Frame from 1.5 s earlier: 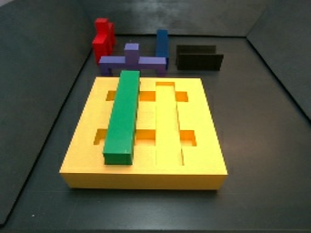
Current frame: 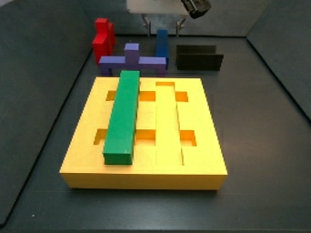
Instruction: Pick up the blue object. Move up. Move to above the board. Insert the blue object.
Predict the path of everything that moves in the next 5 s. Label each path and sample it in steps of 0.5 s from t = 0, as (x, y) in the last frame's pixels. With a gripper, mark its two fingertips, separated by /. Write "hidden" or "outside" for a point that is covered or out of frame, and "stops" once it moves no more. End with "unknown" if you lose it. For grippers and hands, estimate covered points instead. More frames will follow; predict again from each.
blue rectangular bar: (162, 48) (162, 48) (161, 48) (160, 48) (159, 46) (159, 46) (159, 18) hidden hidden hidden hidden
robot gripper: (149, 36)/(177, 36) (151, 39)/(174, 40) (152, 42)/(171, 43) (154, 45)/(168, 46) (153, 44)/(167, 44) (153, 44)/(167, 45) (153, 16)/(168, 18) outside outside outside outside

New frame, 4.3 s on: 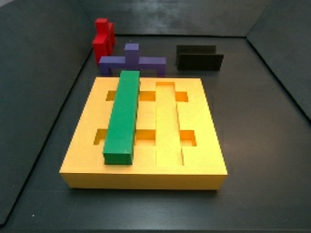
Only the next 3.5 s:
blue rectangular bar: hidden hidden hidden (166, 0) (174, 36) (181, 71) (186, 101) (176, 108)
robot gripper: outside outside outside outside outside outside (169, 99)/(197, 98) (160, 105)/(187, 104)

